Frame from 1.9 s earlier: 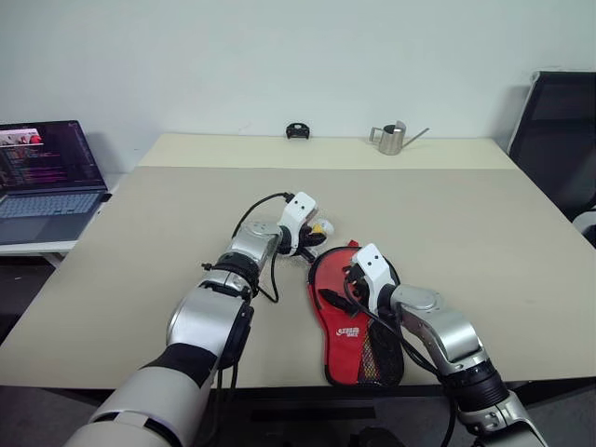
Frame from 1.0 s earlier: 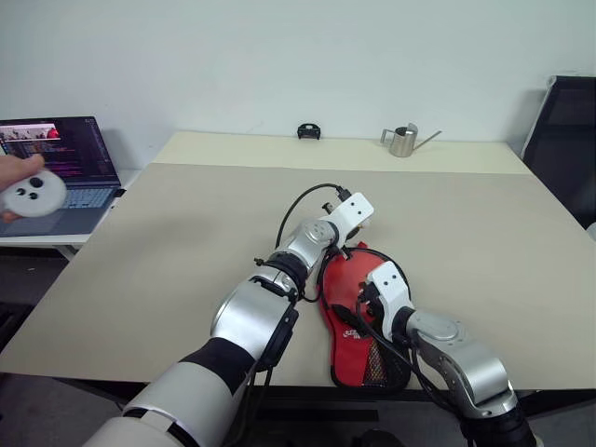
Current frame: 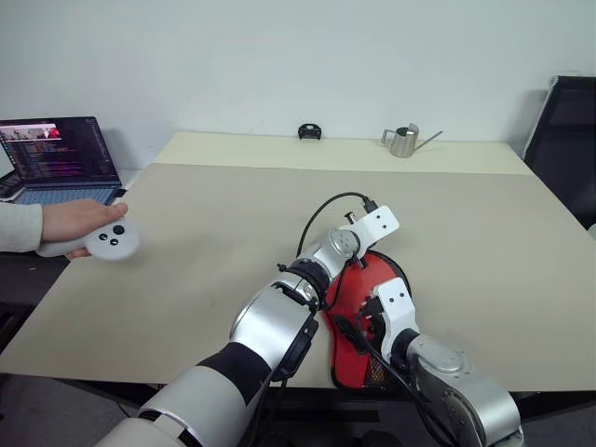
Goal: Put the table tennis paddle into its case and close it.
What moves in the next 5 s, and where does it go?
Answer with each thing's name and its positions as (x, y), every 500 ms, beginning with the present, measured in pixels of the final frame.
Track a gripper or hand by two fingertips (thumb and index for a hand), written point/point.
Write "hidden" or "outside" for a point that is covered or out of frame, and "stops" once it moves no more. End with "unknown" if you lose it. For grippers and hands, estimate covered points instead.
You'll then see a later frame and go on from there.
white VR controller: (96, 241) (60, 232) hidden hidden hidden hidden hidden hidden hidden hidden hidden
left gripper: (380, 240)/(372, 231) (385, 250)/(358, 221) (363, 229)/(338, 199) (333, 237)/(317, 215) (339, 289)/(328, 259) (386, 291)/(374, 258) (384, 302)/(375, 270) stops
right gripper: (333, 317)/(365, 299) (333, 318)/(366, 301) (333, 311)/(362, 292) (361, 315)/(386, 291) (392, 311)/(417, 286) (403, 284)/(429, 262) (389, 252)/(416, 239) (372, 219)/(399, 214) (357, 226)/(381, 223) (354, 233)/(378, 227) (358, 231)/(373, 226)
human hand: (127, 207)/(122, 226) (87, 195)/(114, 225) outside outside outside outside outside outside outside outside outside

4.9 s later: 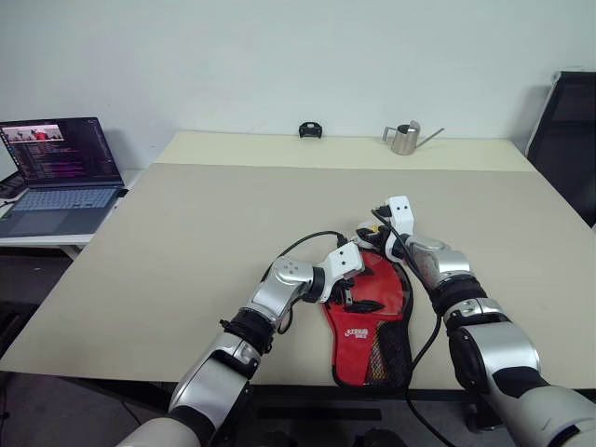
white plush zipper charm: (370, 234) (380, 233) (399, 232) (434, 252) (451, 299) (453, 376) (447, 419) (414, 417) (408, 413) (396, 409) (411, 421)
left gripper: (385, 305)/(374, 273) (386, 306)/(376, 274) (386, 306)/(376, 274) (386, 308)/(377, 275) (387, 310)/(378, 278) (388, 313)/(378, 280) (388, 315)/(379, 282) (387, 315)/(378, 283) (386, 315)/(378, 282) (387, 315)/(378, 282) (363, 306)/(350, 276)
right gripper: (356, 231)/(372, 226) (367, 230)/(381, 225) (383, 227)/(396, 224) (418, 246)/(432, 242) (434, 296)/(451, 291) (432, 378)/(451, 370) (423, 426)/(442, 416) (389, 426)/(410, 415) (364, 427)/(377, 394) (380, 372)/(389, 342) (403, 307)/(420, 287)

